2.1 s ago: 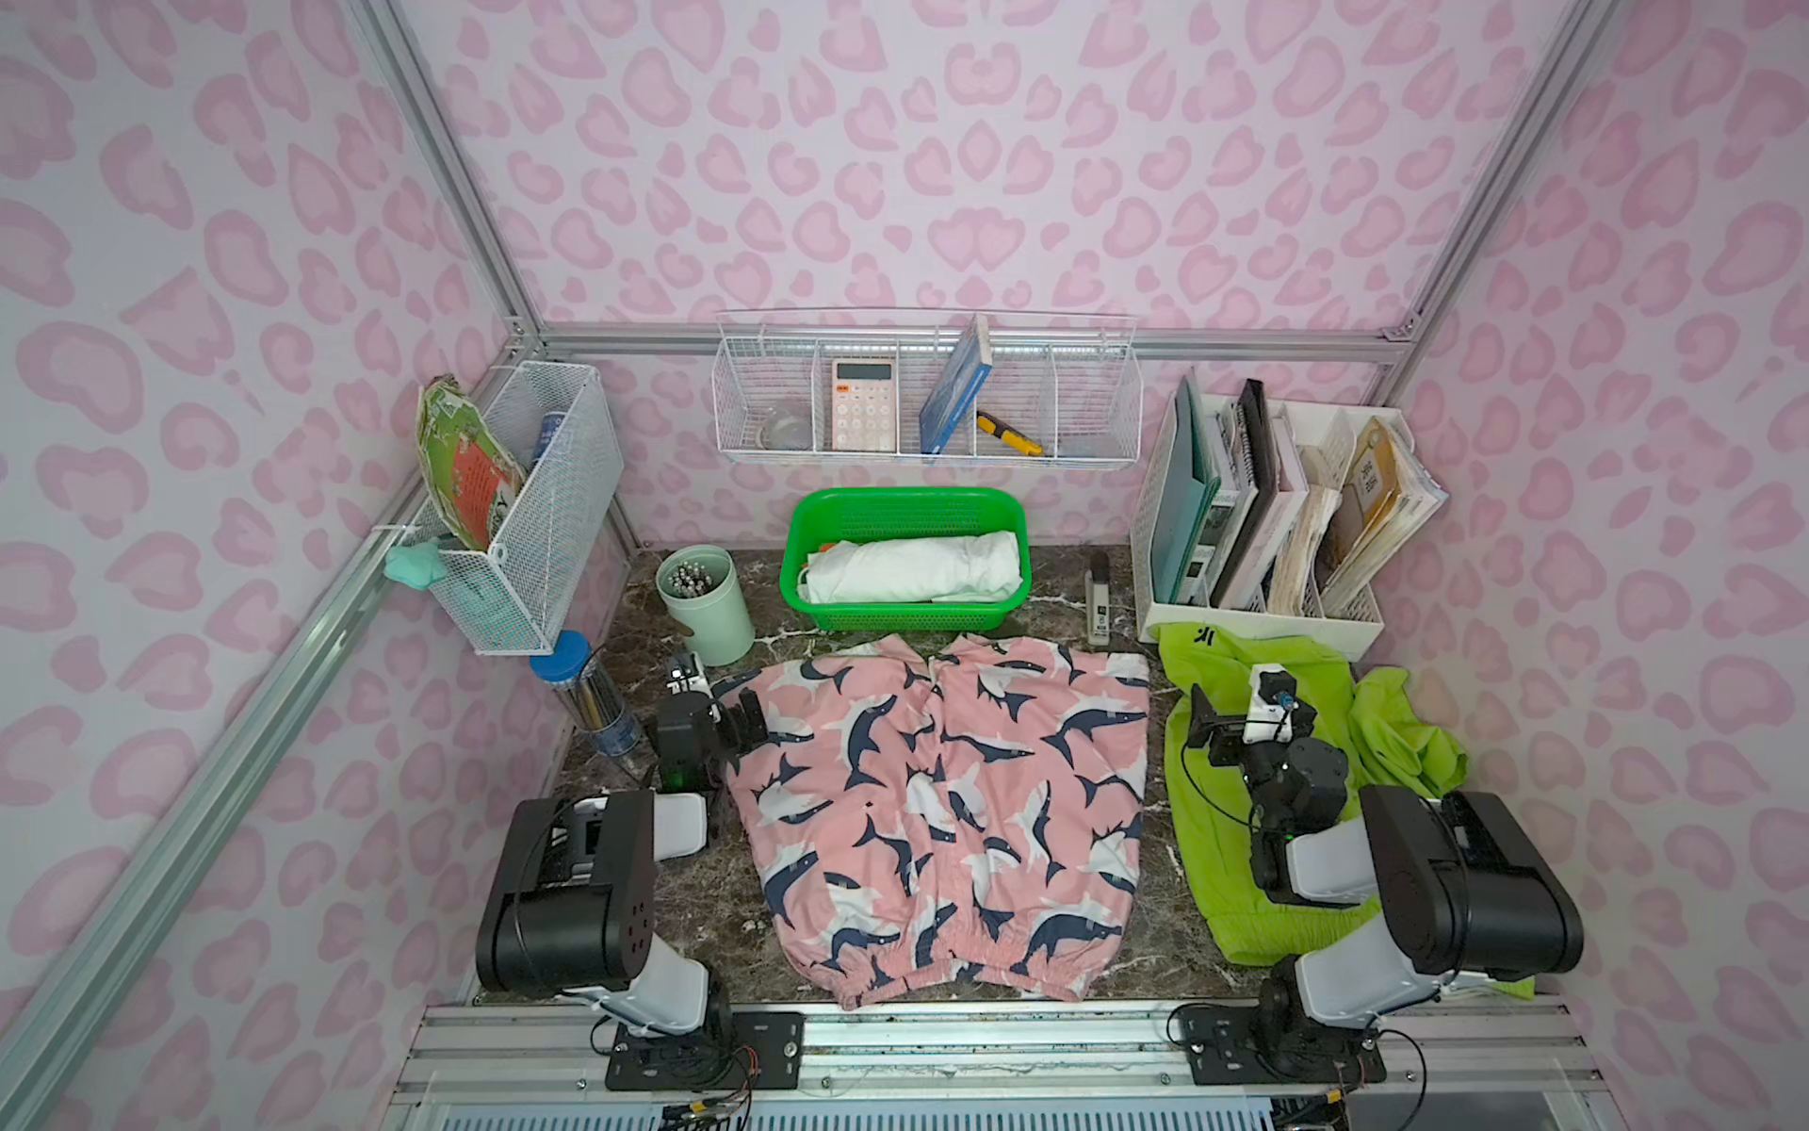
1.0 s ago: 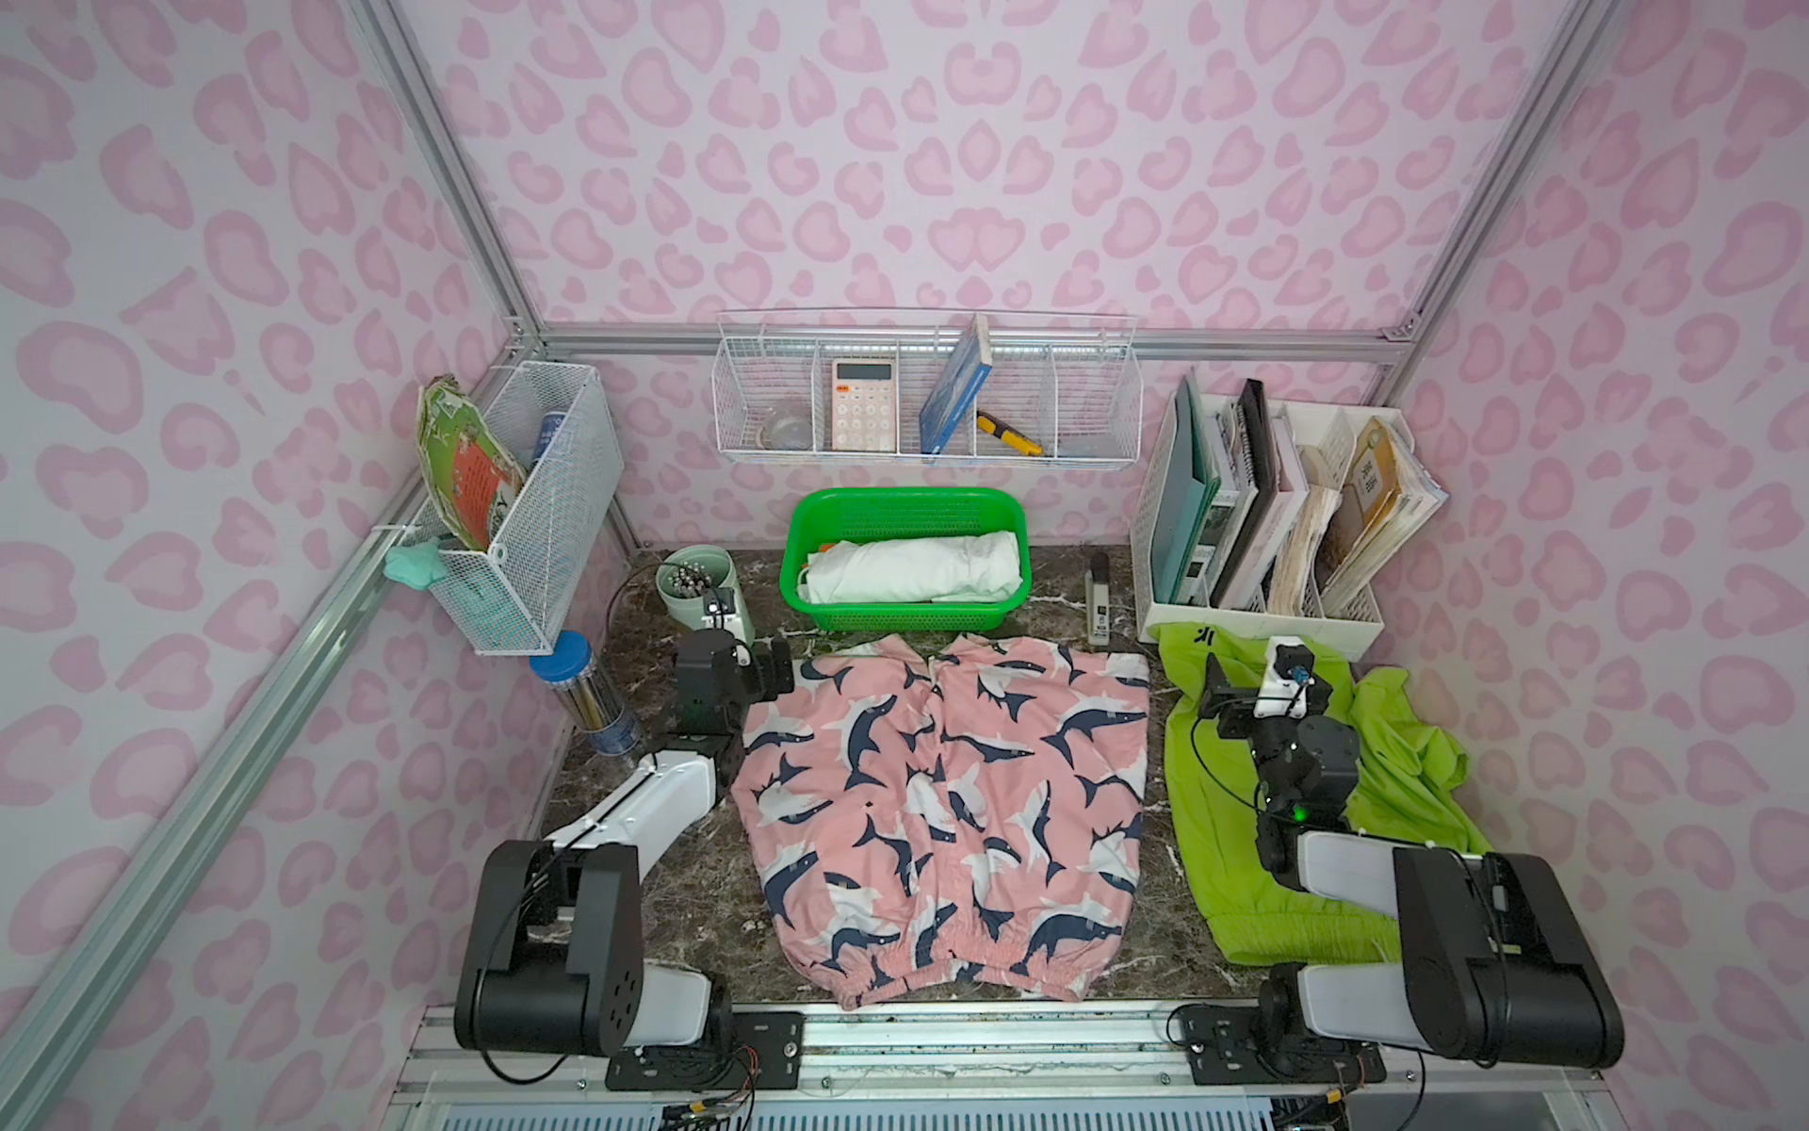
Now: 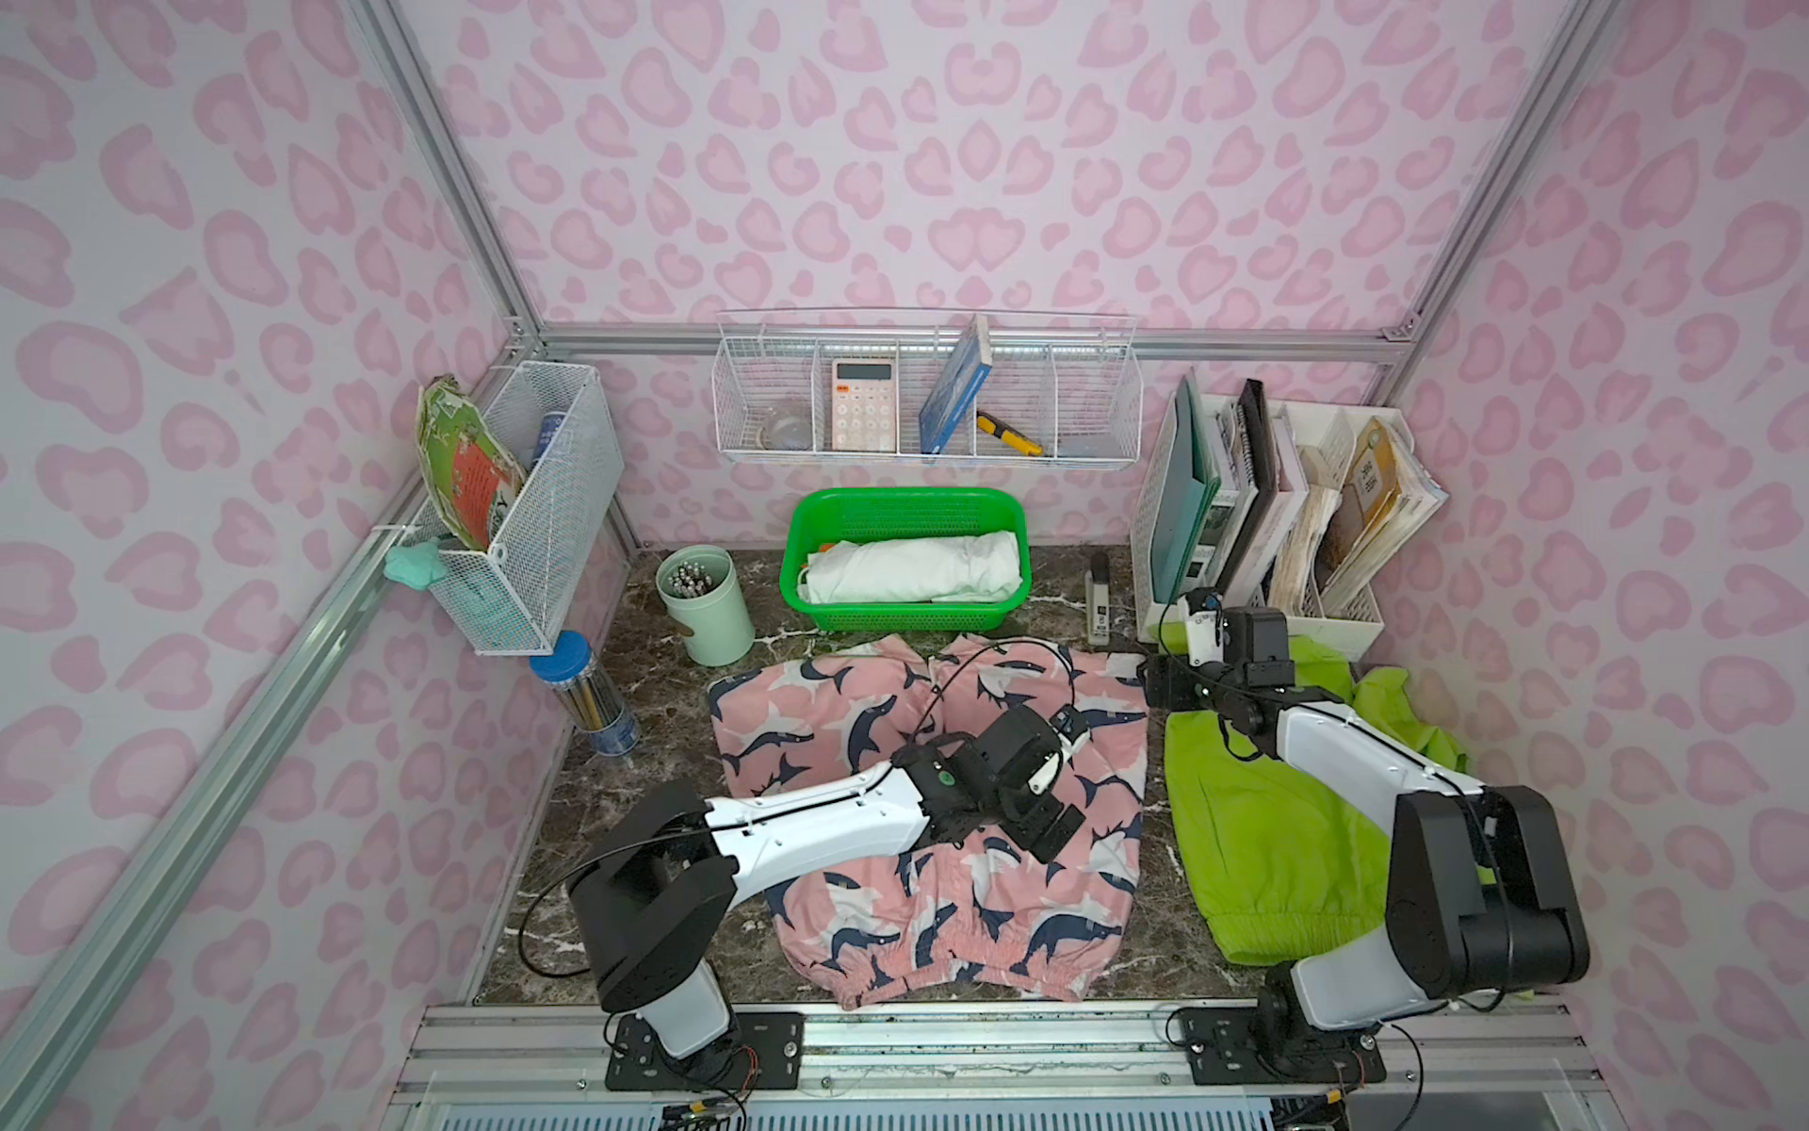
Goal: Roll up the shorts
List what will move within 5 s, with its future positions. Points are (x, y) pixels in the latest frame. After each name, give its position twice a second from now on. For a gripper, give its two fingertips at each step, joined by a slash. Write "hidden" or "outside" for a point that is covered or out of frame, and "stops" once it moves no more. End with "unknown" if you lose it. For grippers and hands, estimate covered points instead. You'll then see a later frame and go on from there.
pink shark-print shorts: (941, 809) (941, 809) (941, 809) (941, 809) (941, 809) (943, 805) (930, 804) (901, 809) (900, 807) (937, 800) (989, 798)
robot's left gripper: (1020, 768)/(1075, 821) (1075, 845)/(1115, 916) (1087, 860)/(1123, 935) (1101, 882)/(1132, 956) (1120, 910)/(1126, 922) (1132, 897)/(1134, 899) (1105, 850)/(1106, 852) (1004, 845)/(1007, 847) (957, 854)/(960, 855) (1005, 851)/(1007, 852) (1057, 845)/(1059, 847)
robot's right gripper: (1139, 669)/(1192, 666) (1123, 697)/(1168, 696) (1112, 707)/(1159, 709) (1100, 721)/(1146, 723) (1107, 718)/(1137, 719) (1137, 704)/(1138, 704) (1077, 629)/(1078, 628) (918, 669)/(919, 668) (905, 710)/(907, 709) (1002, 729)/(1004, 729) (1111, 723)/(1112, 723)

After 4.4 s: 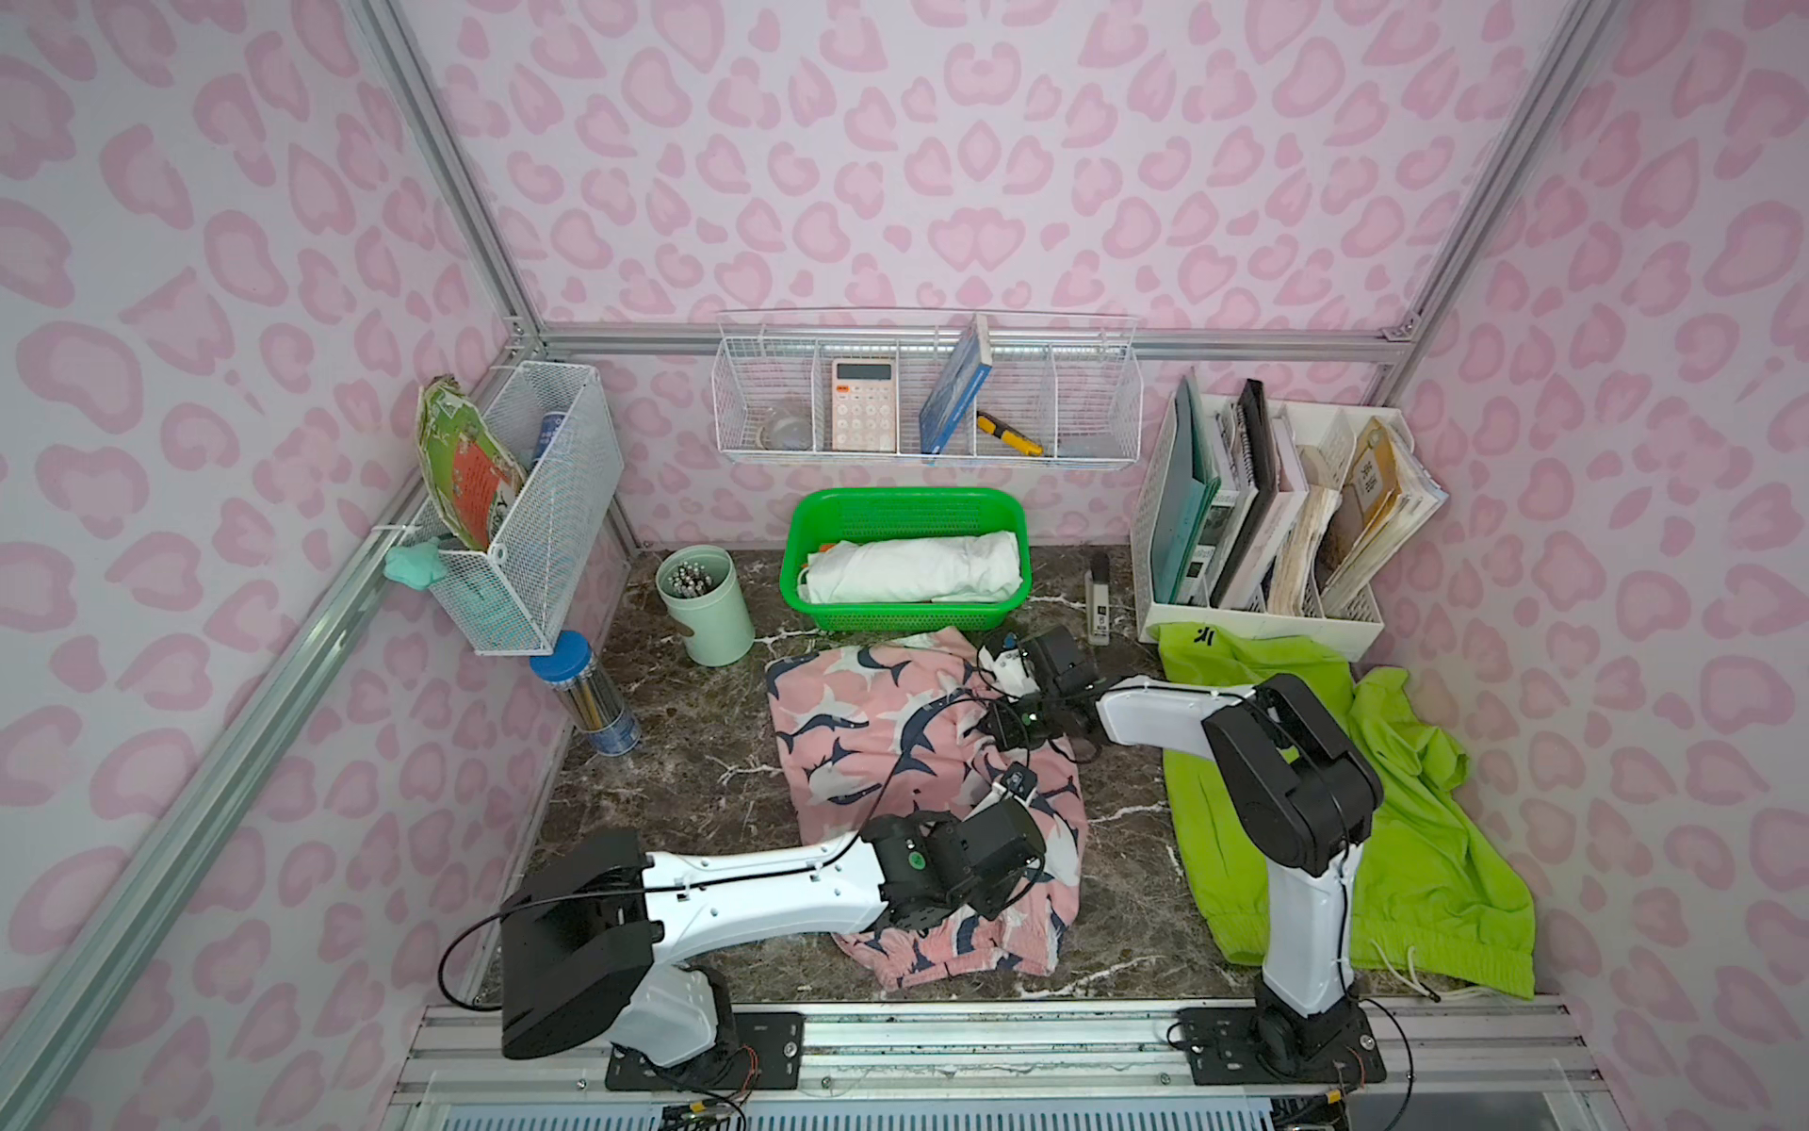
pink shark-print shorts: (927, 800) (979, 799) (1016, 795) (999, 786) (989, 788) (980, 792) (978, 792) (976, 792) (976, 790) (978, 784) (994, 765)
robot's left gripper: (992, 849)/(994, 851) (1055, 846)/(1057, 848) (1042, 825)/(1044, 827) (972, 814)/(975, 815) (923, 821)/(925, 822) (874, 825)/(900, 830) (849, 796)/(913, 805) (924, 755)/(940, 760) (964, 795)/(966, 795) (954, 811)/(956, 812) (961, 770)/(963, 770)
robot's right gripper: (981, 726)/(983, 726) (1100, 732)/(1101, 732) (1071, 639)/(1073, 638) (956, 612)/(958, 611) (923, 656)/(924, 655) (895, 668)/(922, 654) (924, 652)/(971, 633) (1031, 717)/(1084, 703) (1048, 798)/(1099, 789) (1058, 793)/(1074, 793) (1074, 730)/(1085, 730)

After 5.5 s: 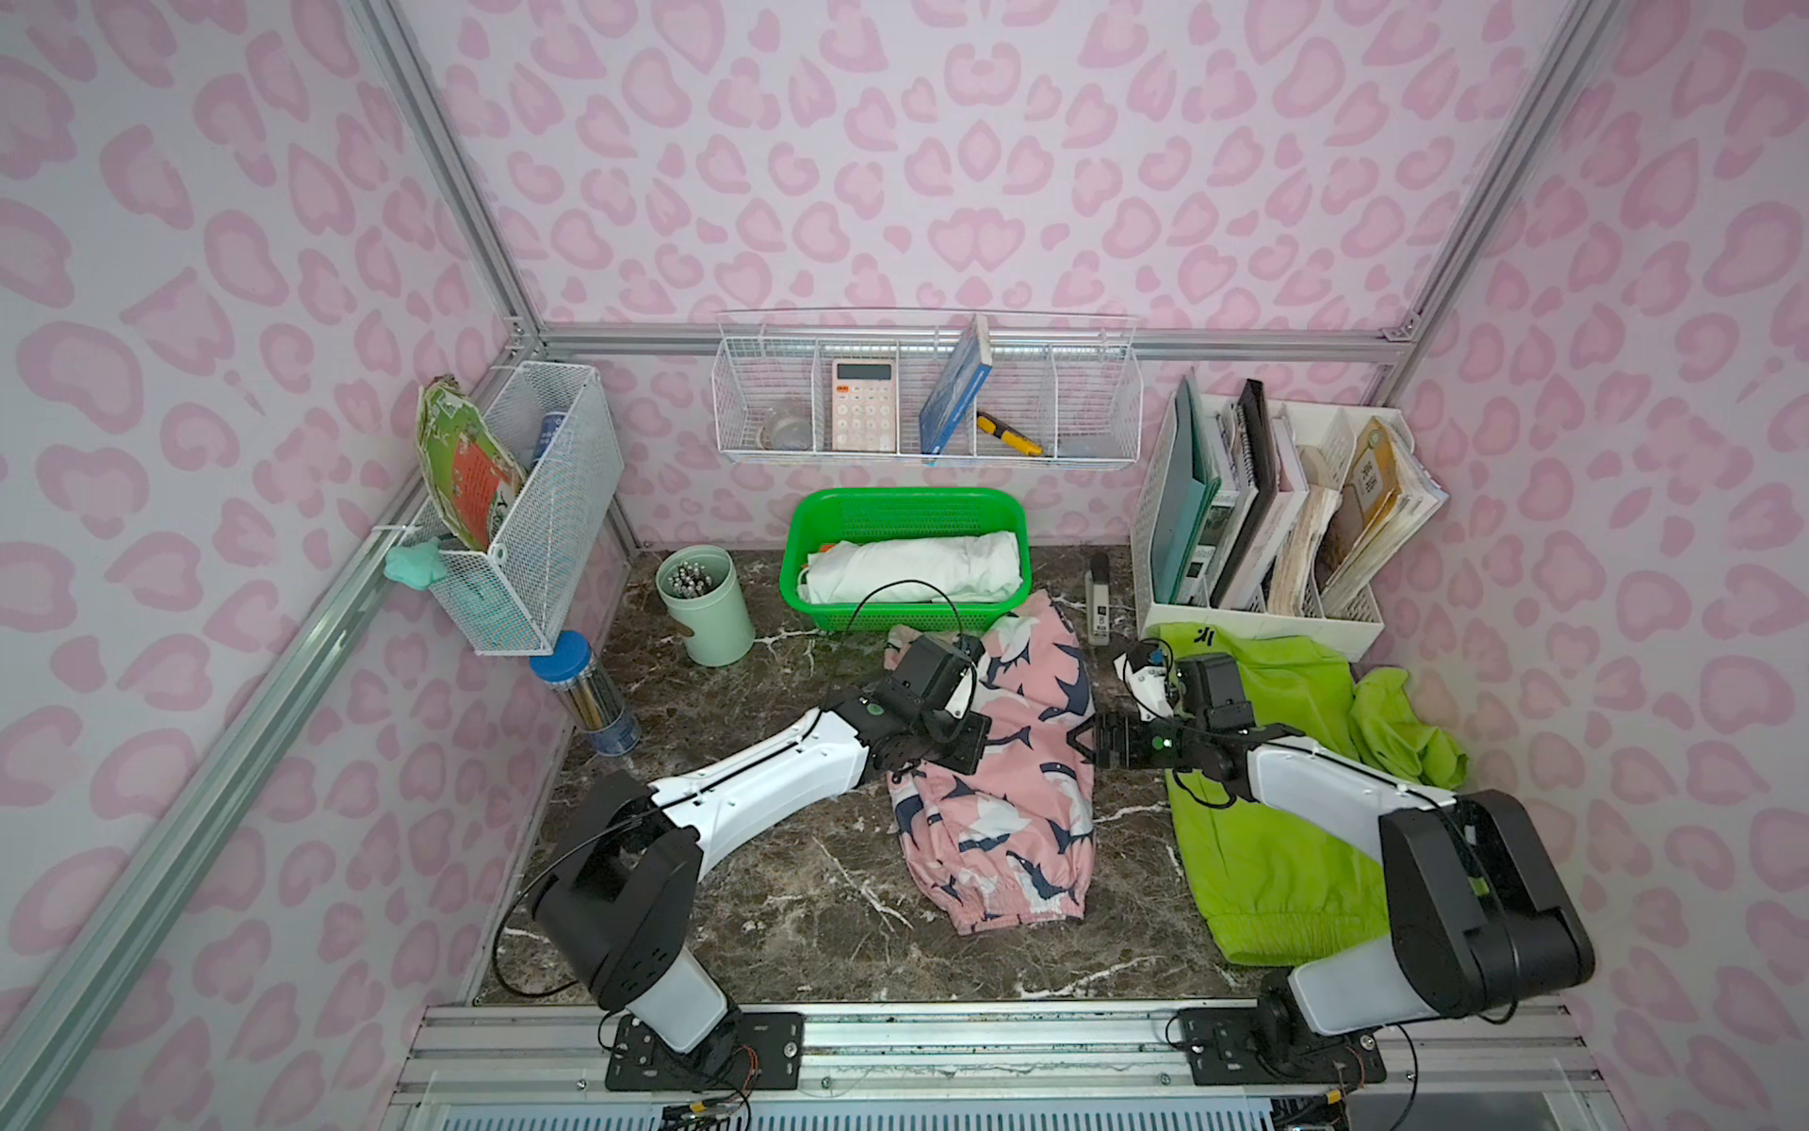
pink shark-print shorts: (998, 761) (998, 761) (995, 760) (997, 758) (998, 758) (998, 758) (996, 748) (992, 724) stops
robot's left gripper: (978, 739)/(980, 740) (991, 840)/(993, 841) (987, 861)/(989, 862) (990, 860)/(992, 861) (990, 861)/(992, 861) (995, 854)/(997, 855) (945, 792)/(969, 802) (963, 797)/(1005, 849) (983, 793)/(1026, 864) (988, 785)/(1023, 838) (998, 802)/(1012, 821)
robot's right gripper: (1068, 737)/(1115, 737) (1052, 827)/(1102, 823) (1036, 850)/(1083, 844) (1024, 854)/(1064, 848) (1016, 857)/(1042, 851) (1024, 861)/(1026, 861) (1029, 829)/(1031, 829) (1025, 778)/(1027, 779) (1028, 777)/(1029, 778) (1033, 789)/(1034, 790) (1035, 799)/(1036, 800)

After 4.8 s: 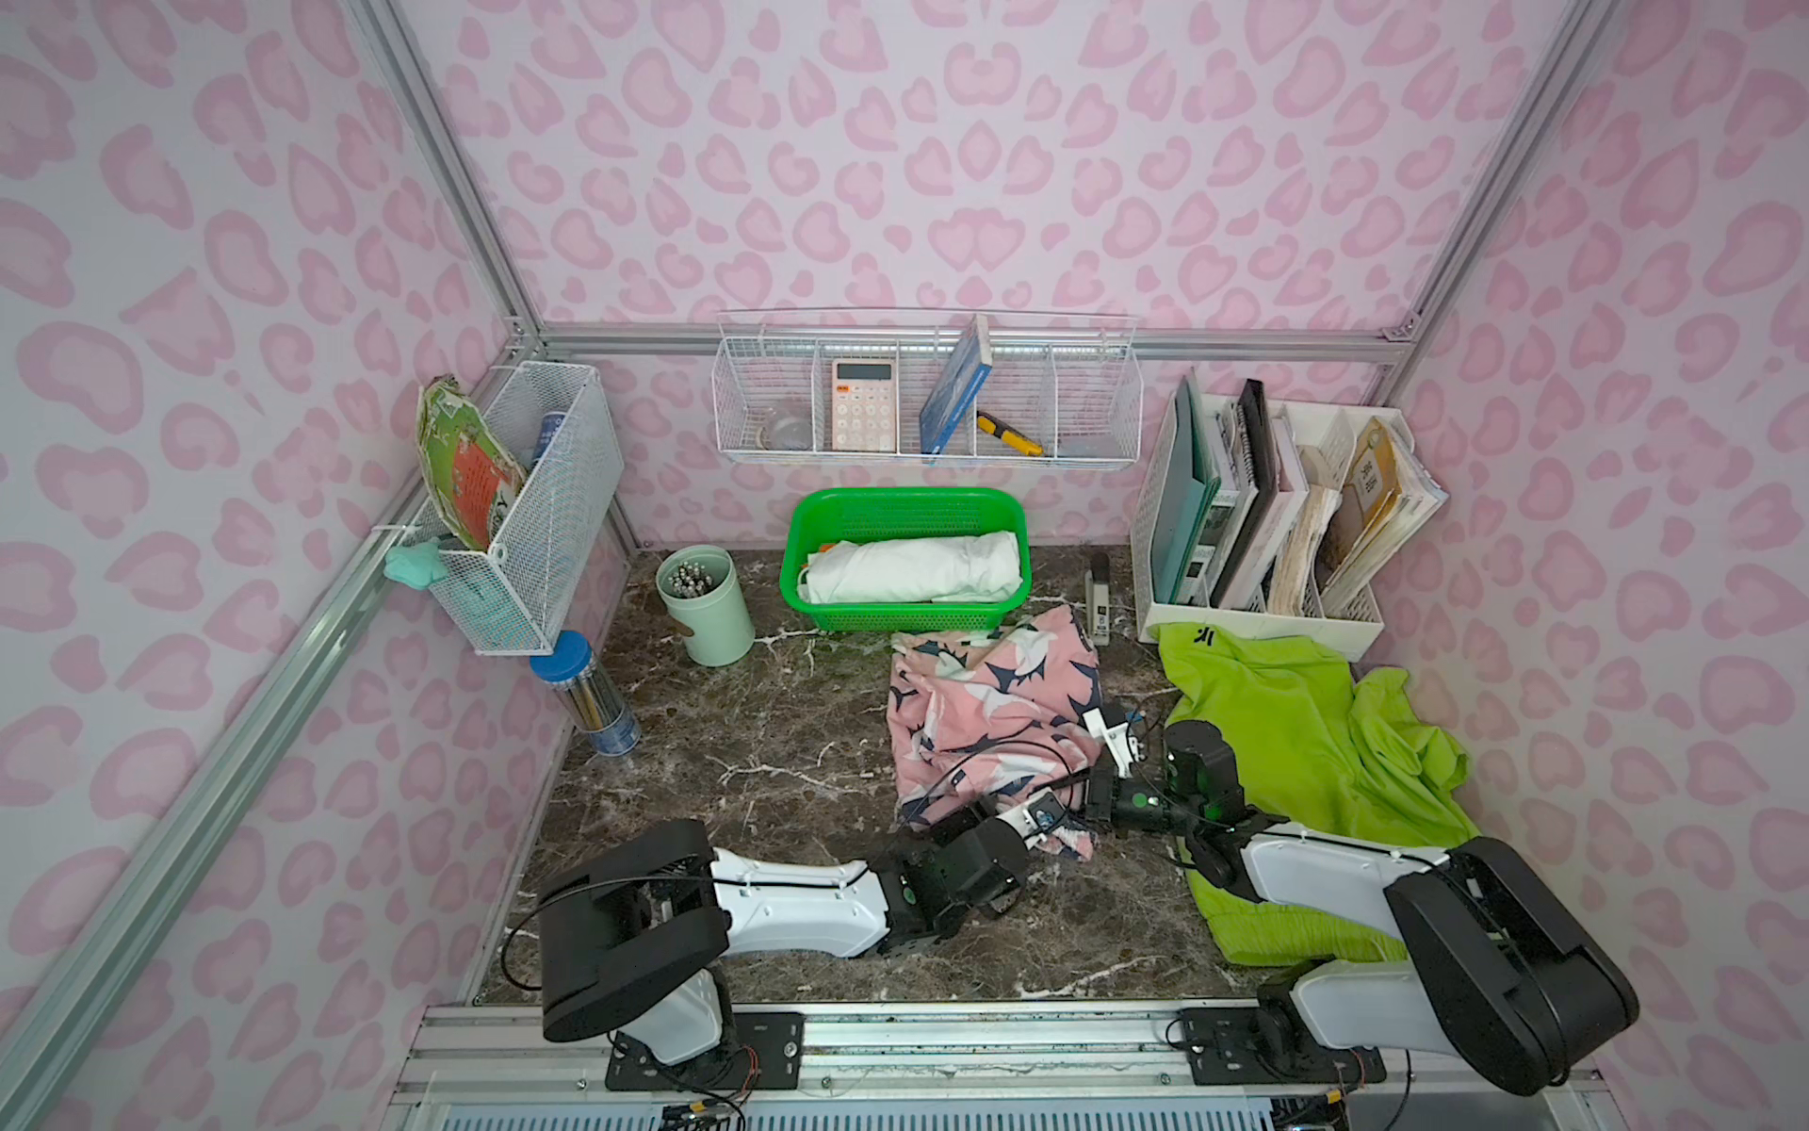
robot's left gripper: (994, 796)/(1016, 828) (1002, 818)/(1005, 822) (990, 827)/(994, 832) (996, 840)/(999, 845) (997, 858)/(1000, 862) (985, 848)/(988, 851) (982, 841)/(985, 843) stops
robot's right gripper: (1034, 793)/(1036, 794) (1033, 799)/(1037, 803) (1050, 774)/(1067, 789) (1098, 749)/(1134, 755) (1089, 777)/(1133, 751) (1064, 837)/(1099, 769) (1051, 905)/(1051, 831) (1034, 906)/(1026, 836) (1032, 869)/(1026, 802) (1026, 872)/(1017, 810) (1018, 843)/(1016, 825)

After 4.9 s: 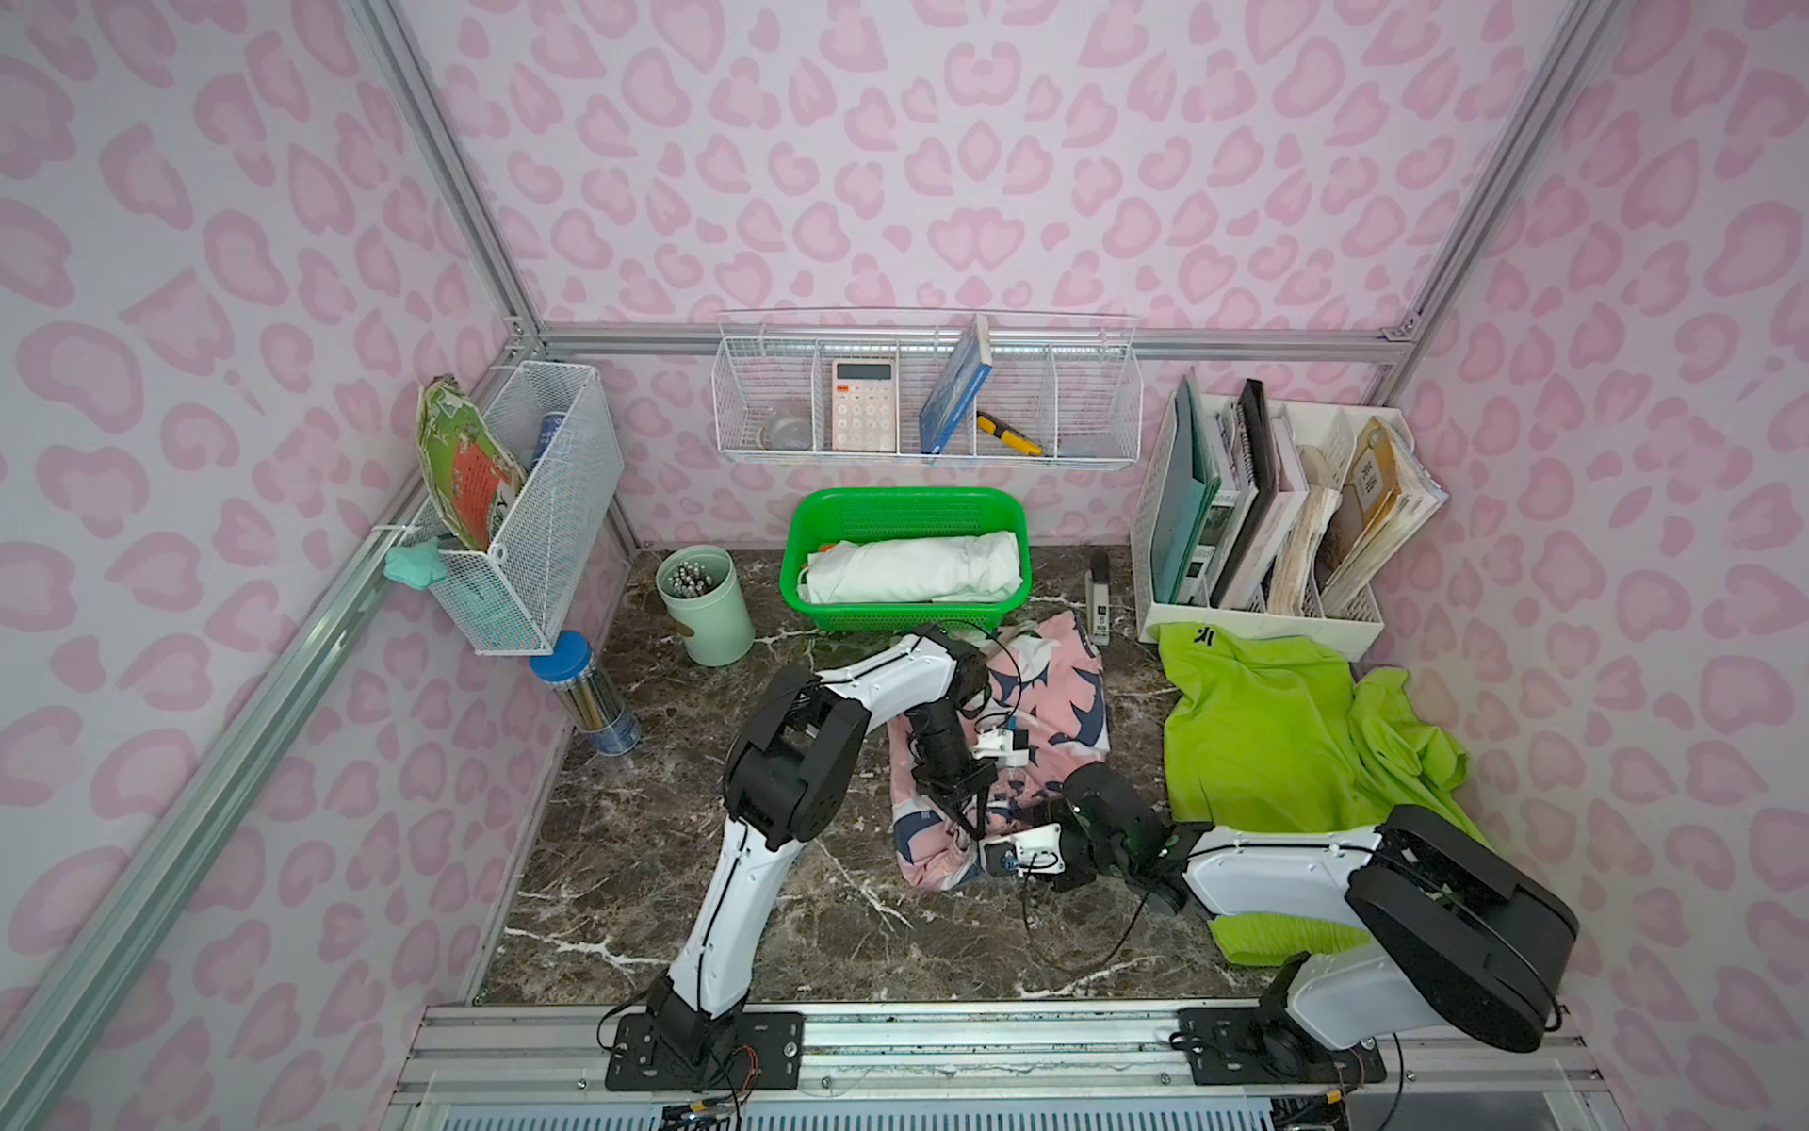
robot's left gripper: (976, 836)/(979, 838) (962, 823)/(980, 834) (917, 798)/(938, 812) (921, 766)/(941, 794) (968, 781)/(985, 830) (985, 770)/(1004, 846) (985, 781)/(1000, 842) (995, 808)/(999, 824) (994, 815)/(997, 822) (987, 825)/(990, 831) (983, 826)/(986, 831)
robot's right gripper: (1019, 847)/(1016, 816) (1023, 841)/(1023, 838) (1038, 828)/(1038, 824) (1032, 819)/(1033, 817) (1032, 814)/(1032, 812) (1032, 813)/(1032, 811) (1031, 813)/(1031, 811) (1033, 813)/(1037, 806) (1041, 781)/(1059, 754) (1080, 729)/(1111, 698) (1070, 789)/(1102, 722)

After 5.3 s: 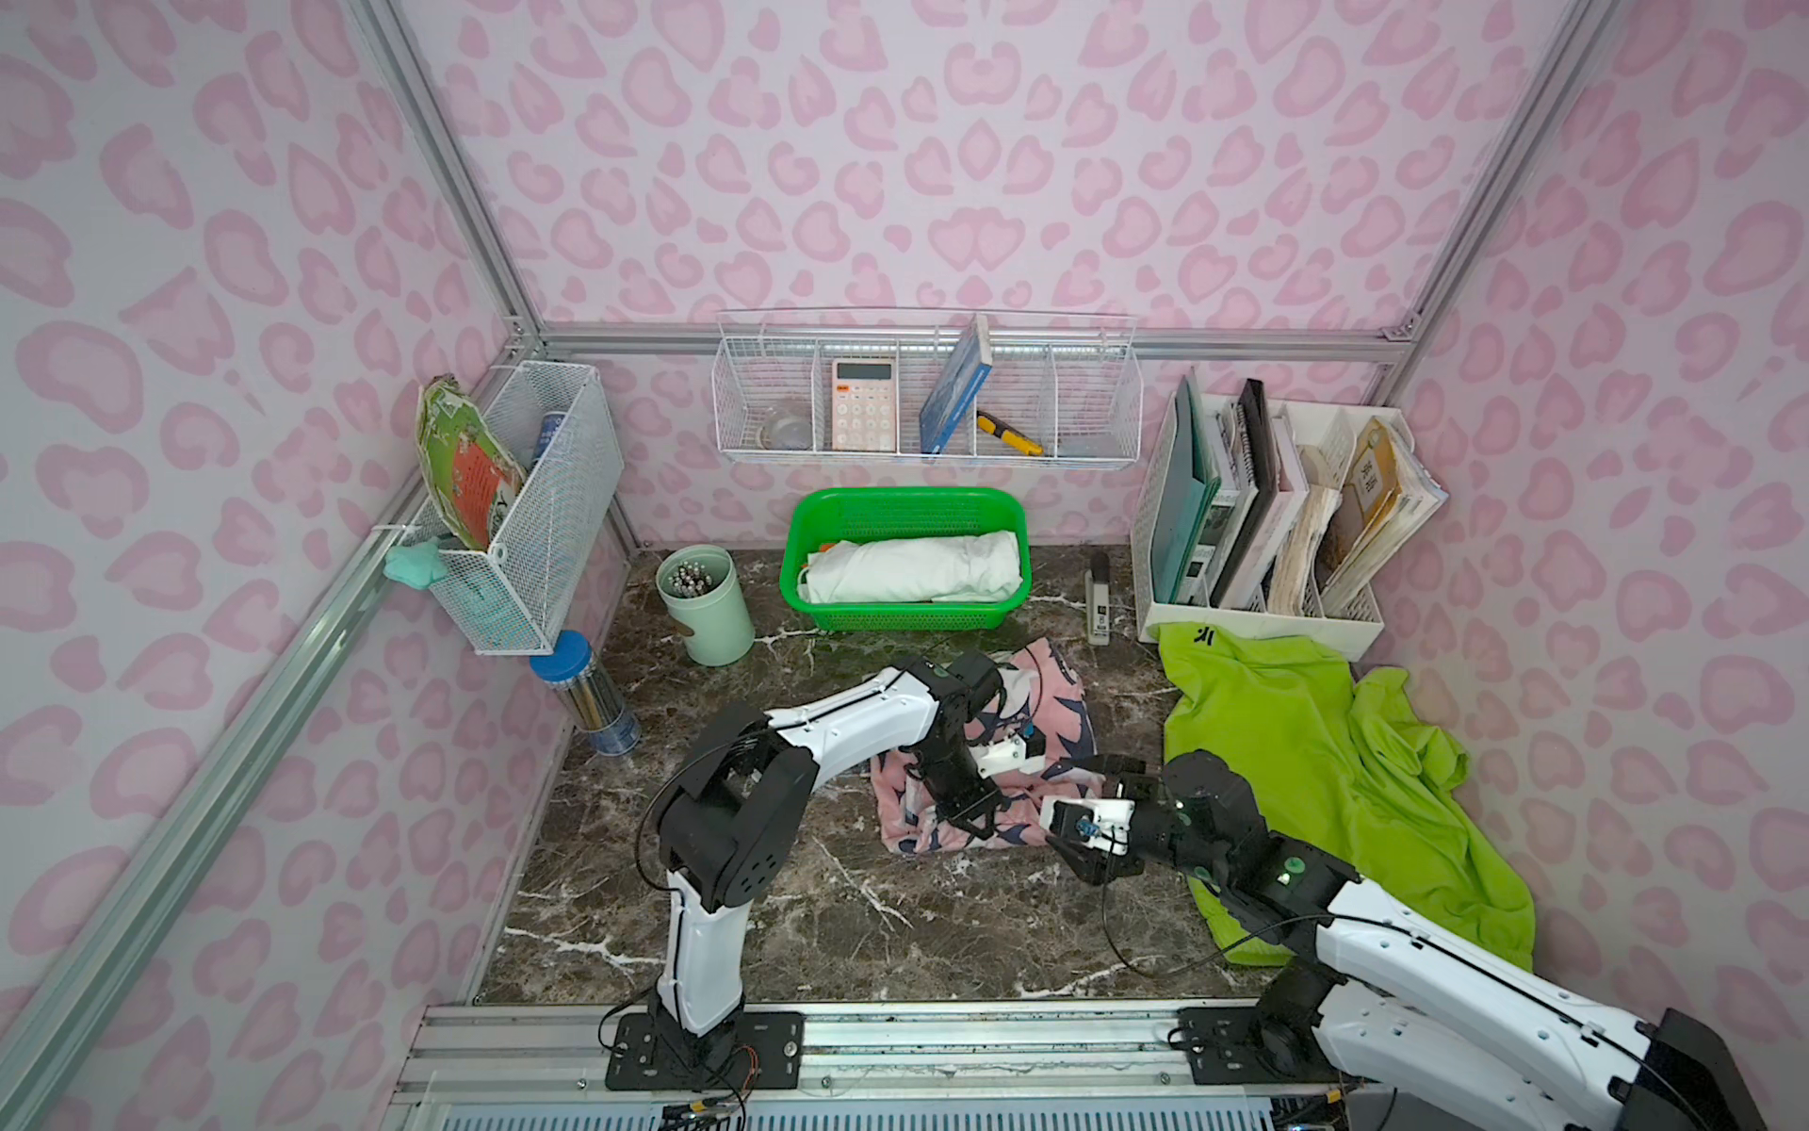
robot's left gripper: (985, 833)/(987, 836) (974, 839)/(977, 842) (974, 839)/(977, 841) (973, 837)/(979, 840) (958, 801)/(986, 827) (929, 763)/(973, 811) (931, 744)/(969, 811) (959, 791)/(975, 867) (964, 781)/(977, 843) (969, 813)/(973, 826) (967, 815)/(971, 826)
robot's right gripper: (1049, 836)/(1063, 762) (1036, 886)/(1033, 816) (1027, 870)/(1023, 816) (1029, 842)/(1029, 838) (1034, 831)/(1034, 827) (1037, 834)/(1037, 830) (1029, 828)/(1029, 825) (1029, 821)/(1030, 819) (1028, 822)/(1029, 820) (1031, 814)/(1042, 790) (1059, 740)/(1089, 706)

